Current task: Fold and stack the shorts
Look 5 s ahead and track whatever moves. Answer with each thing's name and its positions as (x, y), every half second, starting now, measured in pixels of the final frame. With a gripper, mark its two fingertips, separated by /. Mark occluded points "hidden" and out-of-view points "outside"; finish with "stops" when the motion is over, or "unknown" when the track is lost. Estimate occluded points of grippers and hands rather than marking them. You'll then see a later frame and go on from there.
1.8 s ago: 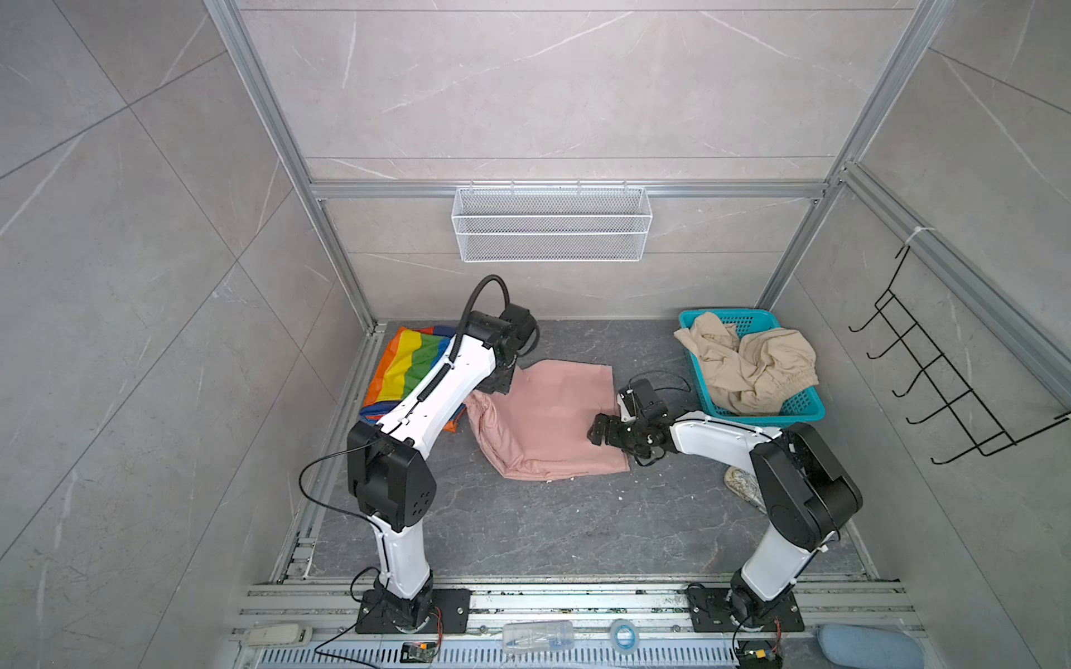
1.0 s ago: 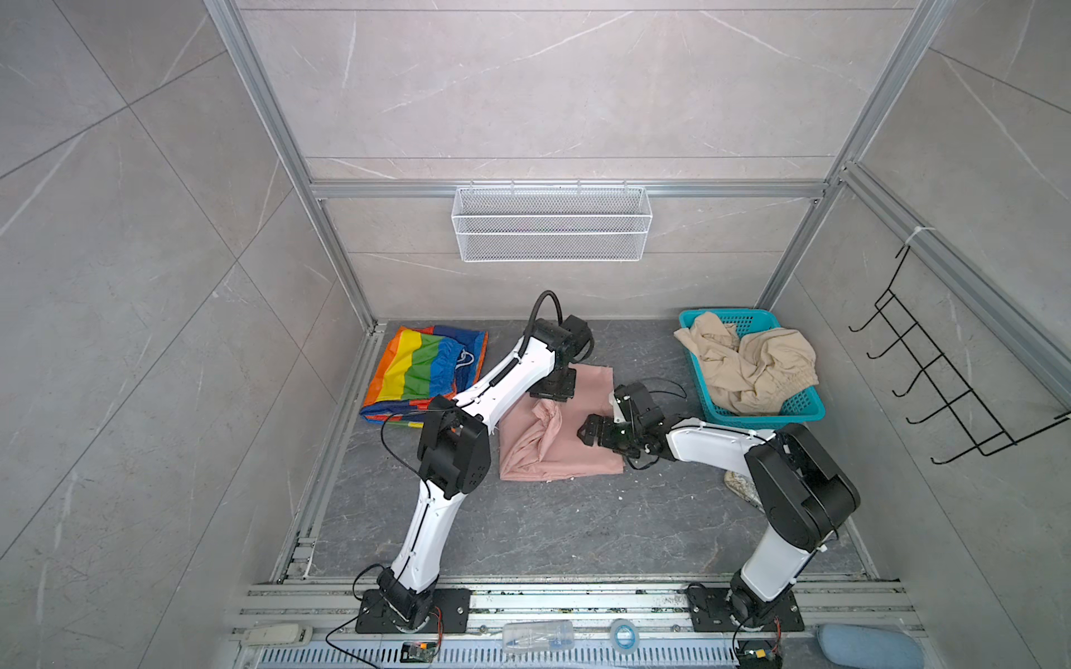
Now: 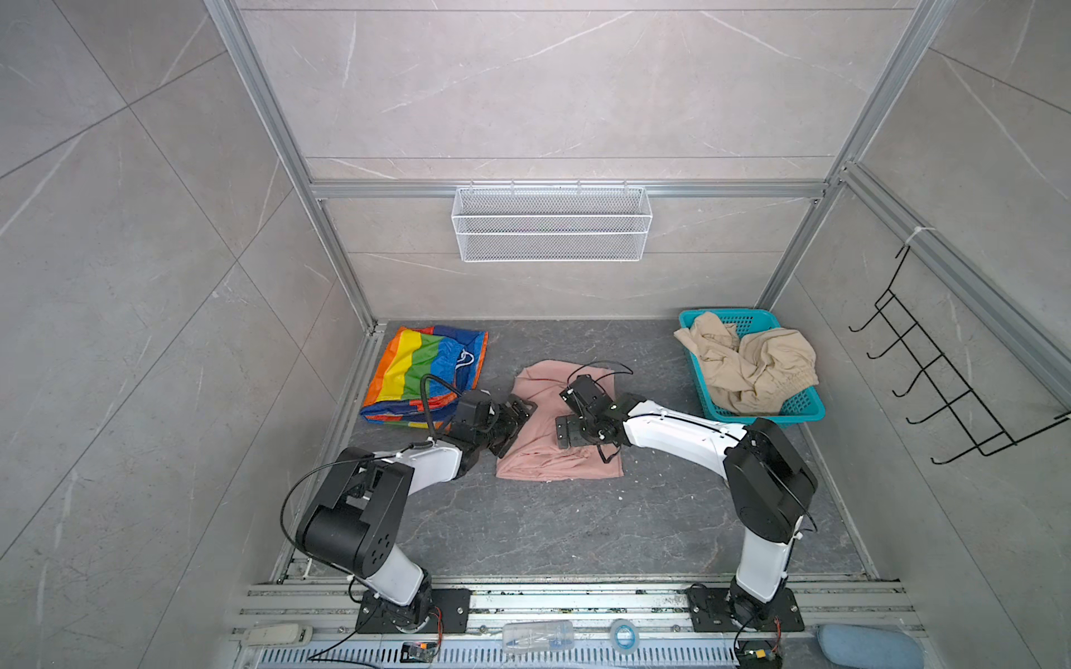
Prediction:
pink shorts: (561, 423) (571, 425) (579, 426) (583, 424) (591, 420) (591, 420) (591, 420) (591, 420) (590, 419) (584, 415) (577, 410)
robot's left gripper: (518, 435)/(536, 406) (535, 440)/(553, 415) (545, 374)/(569, 352) (545, 396)/(564, 371) (536, 390)/(554, 365) (541, 356)/(565, 336) (533, 387)/(559, 380) (538, 380)/(548, 378) (537, 379)/(538, 378) (529, 377)/(530, 376) (518, 368)/(540, 344)
robot's right gripper: (562, 433)/(601, 429) (600, 445)/(639, 442) (572, 414)/(609, 416) (569, 428)/(601, 436) (585, 427)/(616, 435) (584, 398)/(614, 410) (582, 405)/(610, 418) (581, 411)/(610, 423) (583, 416)/(610, 426) (600, 415)/(626, 428) (593, 376)/(615, 394)

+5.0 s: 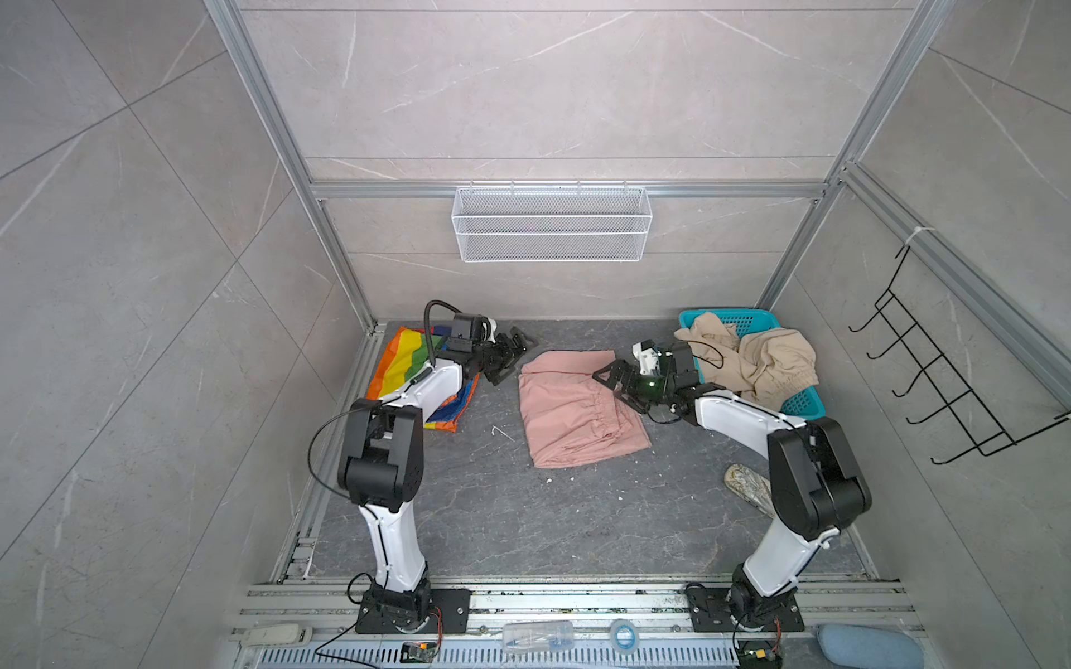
pink shorts: (577, 410) (581, 410) (582, 410) (578, 408) (579, 408) (555, 401) (525, 392) (495, 383) (477, 371) (455, 369) (443, 369)
robot's left gripper: (518, 368)/(539, 344) (560, 443)/(581, 420) (555, 445)/(575, 424) (531, 421)/(561, 406) (519, 423)/(546, 409) (530, 418)/(544, 412) (524, 402)/(525, 402) (467, 344)/(468, 345) (453, 334)/(454, 334) (428, 317)/(430, 318) (405, 333)/(406, 334)
robot's right gripper: (593, 376)/(615, 394) (567, 362)/(582, 384) (575, 364)/(593, 383) (586, 403)/(605, 424) (590, 410)/(611, 429) (603, 404)/(624, 422) (606, 416)/(628, 434) stops

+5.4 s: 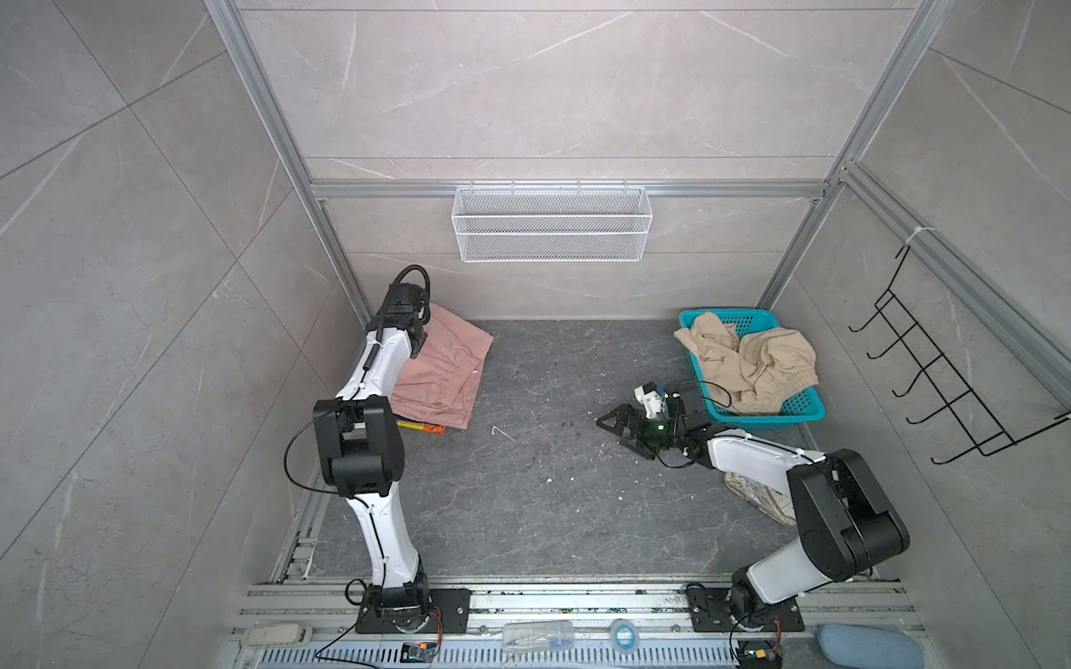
beige drawstring shorts: (750, 365) (750, 365) (747, 365) (746, 365) (745, 365) (694, 375) (600, 396) (580, 399) (580, 398) (591, 391) (606, 386)
robot's left gripper: (393, 339)/(394, 340) (359, 341)/(400, 348) (482, 297)/(525, 315) (592, 350)/(617, 381) (598, 354)/(627, 383) (585, 358)/(621, 382) (499, 384)/(541, 382) (495, 413)/(533, 404) (529, 425)/(566, 415) (543, 395)/(577, 381) (478, 369)/(506, 346)
robot's right gripper: (597, 423)/(619, 441) (602, 427)/(626, 445) (691, 343)/(722, 368) (719, 358)/(745, 387) (722, 373)/(723, 374) (761, 277)/(762, 279) (588, 353)/(604, 360) (622, 401)/(659, 419) (641, 413)/(673, 433) (657, 380)/(659, 381) (566, 387)/(586, 384)

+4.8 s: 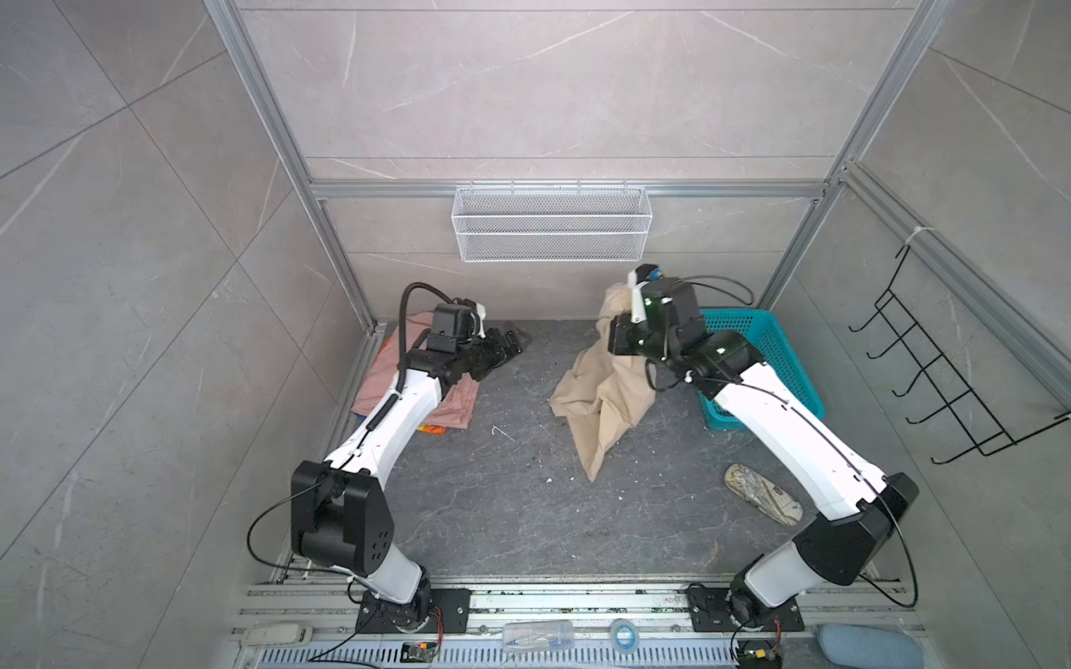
beige drawstring shorts: (607, 381) (603, 392) (599, 403) (596, 411) (595, 412) (593, 416) (588, 421) (597, 414) (591, 443) stops
robot's left gripper: (503, 360)/(533, 339) (480, 389)/(509, 366) (518, 414)/(546, 392) (521, 414)/(548, 391) (522, 410)/(549, 387) (520, 421)/(548, 398) (520, 418)/(547, 396) (506, 390)/(530, 365) (507, 401)/(533, 378) (524, 387)/(552, 375) (536, 391)/(556, 385)
robot's right gripper: (613, 325)/(616, 325) (568, 413)/(608, 407) (605, 390)/(642, 394) (612, 404)/(614, 405) (599, 385)/(626, 387) (577, 397)/(602, 394) (584, 391)/(586, 391) (570, 420)/(579, 419) (584, 422)/(621, 423) (620, 422)/(656, 430) (623, 420)/(658, 430)

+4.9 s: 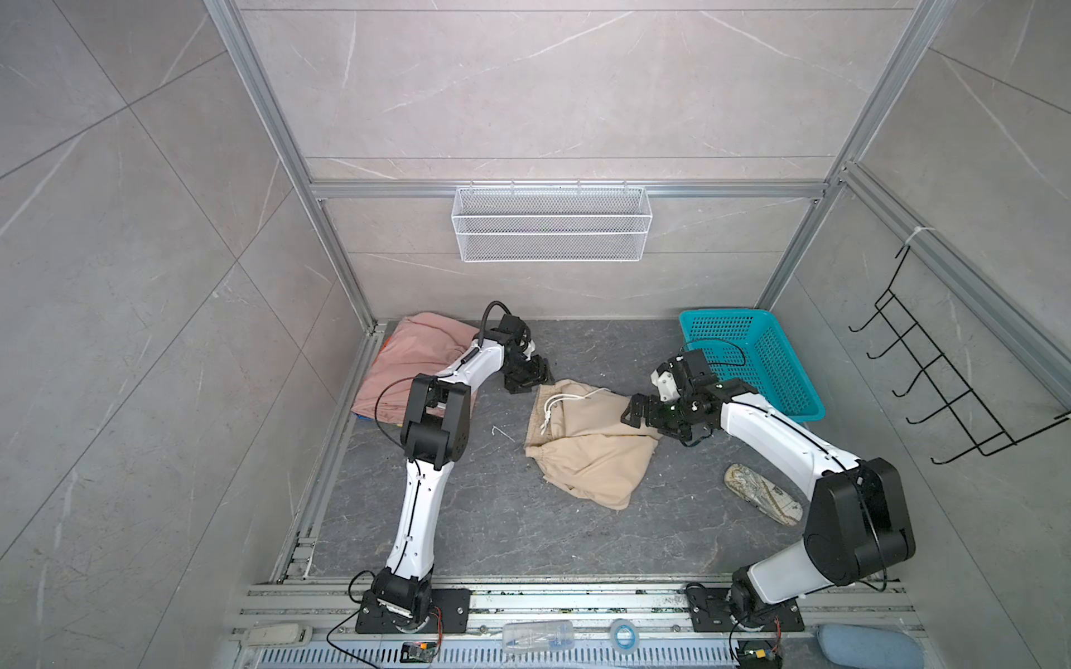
beige drawstring shorts: (591, 443) (590, 434) (576, 405) (565, 390) (555, 394) (542, 393) (550, 369) (549, 394) stops
robot's left gripper: (534, 390)/(556, 383) (548, 389)/(549, 389) (536, 327)/(537, 327) (530, 333)/(531, 333) (502, 333)/(503, 333) (493, 332)/(494, 332) (462, 312)/(463, 311) (455, 388)/(456, 387) stops
robot's right gripper: (622, 419)/(657, 430) (628, 418)/(663, 430) (646, 394)/(678, 415) (638, 403)/(666, 428) (636, 420)/(659, 447) (627, 426)/(631, 431) (663, 323)/(664, 324) (629, 420)/(634, 424) (622, 428)/(639, 439) (632, 435)/(645, 445) (637, 425)/(638, 426)

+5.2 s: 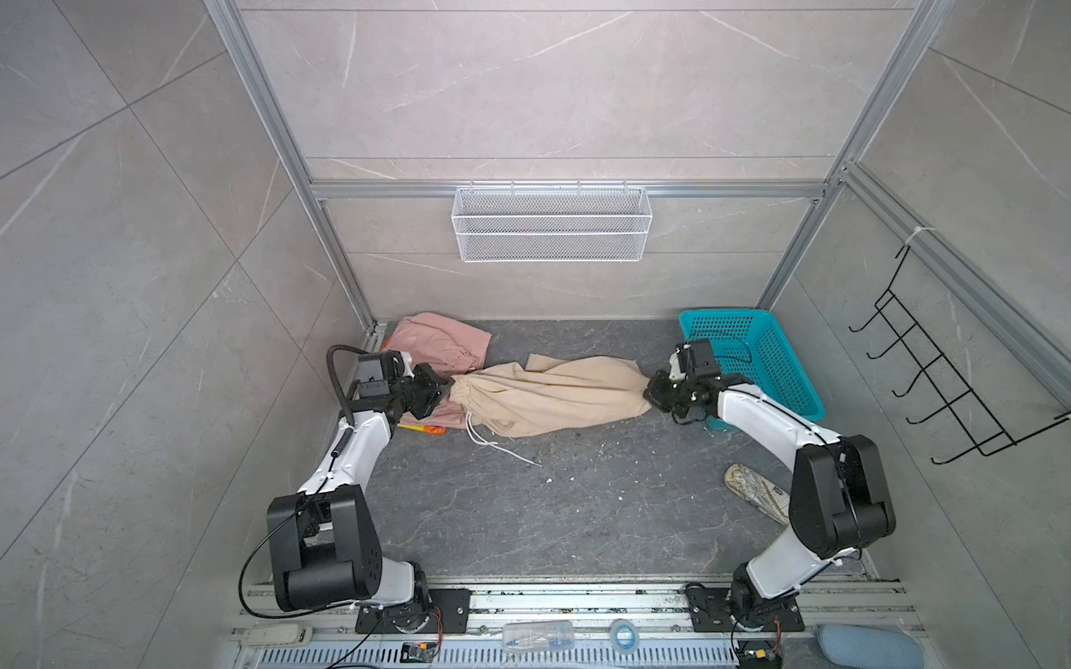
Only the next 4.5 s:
beige drawstring shorts: (547, 395) (561, 338) (639, 298) (610, 373) (596, 425) (595, 435) (595, 445) (593, 450) (590, 434) (586, 418)
robot's left gripper: (452, 381)/(452, 381) (450, 284)/(451, 283) (423, 255)/(423, 254) (475, 334)/(475, 333) (488, 362)/(489, 361) (485, 342)/(485, 341) (482, 403)/(484, 400) (474, 400)/(480, 388) (493, 385)/(502, 368) (495, 424)/(505, 401)
robot's right gripper: (644, 395)/(646, 396) (706, 283)/(708, 284) (855, 195)/(857, 196) (700, 298)/(702, 299) (691, 310)/(692, 311) (683, 362)/(684, 363) (660, 490)/(661, 491) (655, 480)/(656, 481) (647, 407)/(648, 408) (664, 419)/(666, 419)

